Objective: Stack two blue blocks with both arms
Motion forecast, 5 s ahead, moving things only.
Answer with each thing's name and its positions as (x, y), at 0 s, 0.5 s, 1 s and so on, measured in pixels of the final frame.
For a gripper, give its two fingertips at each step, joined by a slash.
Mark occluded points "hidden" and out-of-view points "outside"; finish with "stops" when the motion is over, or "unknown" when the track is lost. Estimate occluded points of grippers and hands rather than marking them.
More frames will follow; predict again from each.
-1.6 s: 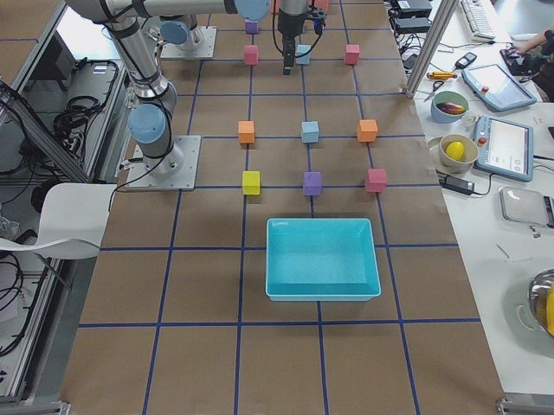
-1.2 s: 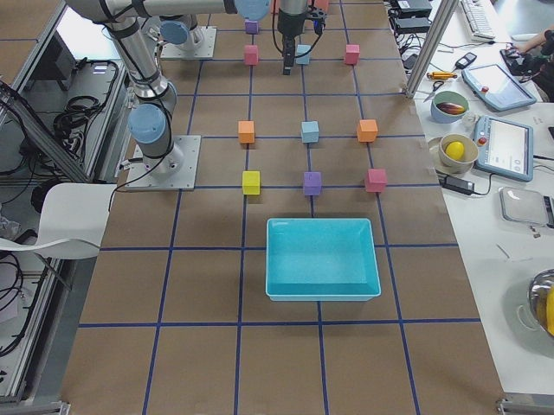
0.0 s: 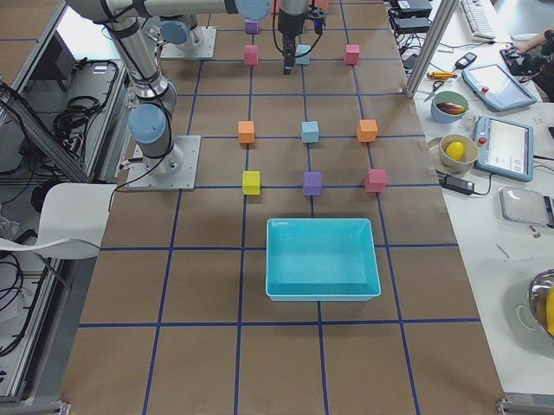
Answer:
light blue block: (310, 131) (310, 131) (310, 131) (310, 131) (310, 131) (310, 131) (310, 131) (311, 129) (302, 119) (283, 103) (263, 87)
right gripper: (287, 74)/(287, 66) (287, 75)/(287, 66) (291, 78)/(291, 70) (306, 96)/(305, 87) (319, 121)/(318, 111) (320, 133)/(318, 123) (315, 139)/(313, 128) (314, 135)/(313, 125) (304, 124)/(304, 115) (285, 107)/(284, 99) (265, 91)/(265, 83)

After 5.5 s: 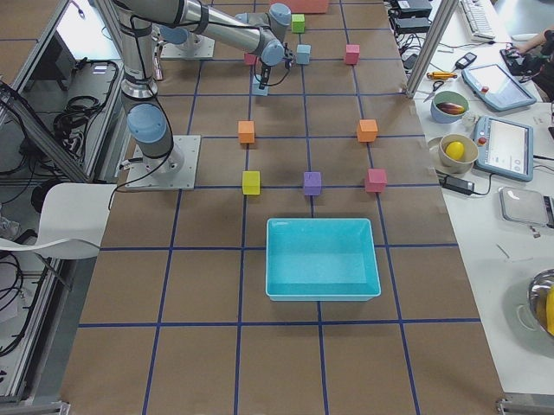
light blue block: (303, 54) (303, 54) (303, 54) (303, 54) (303, 54) (303, 54) (304, 54) (304, 54) (298, 55) (284, 57) (272, 60)
right gripper: (261, 89)/(262, 81) (262, 92)/(263, 84) (263, 93)/(264, 84) (273, 91)/(273, 82) (285, 88)/(285, 78) (293, 85)/(293, 75) stops
left gripper: outside outside outside outside outside (303, 47)/(303, 38) (303, 52)/(303, 43) (304, 56)/(304, 48) (297, 60)/(297, 52) (283, 63)/(284, 54) (271, 67)/(272, 58)

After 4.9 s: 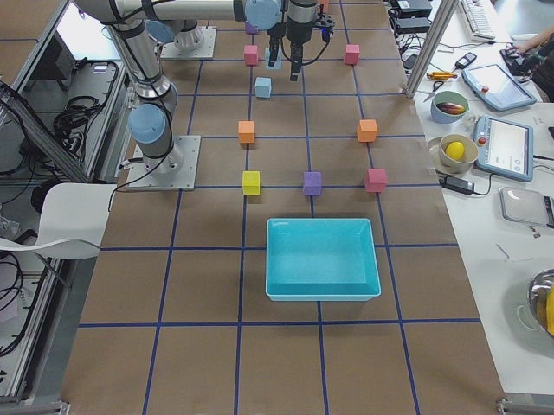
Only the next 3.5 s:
light blue block: (273, 59) (268, 67) (262, 75) stops
left gripper: (272, 66)/(273, 56) (266, 73)/(268, 63) (261, 80)/(262, 71) (264, 77)/(265, 67) (267, 73)/(267, 63) outside outside outside

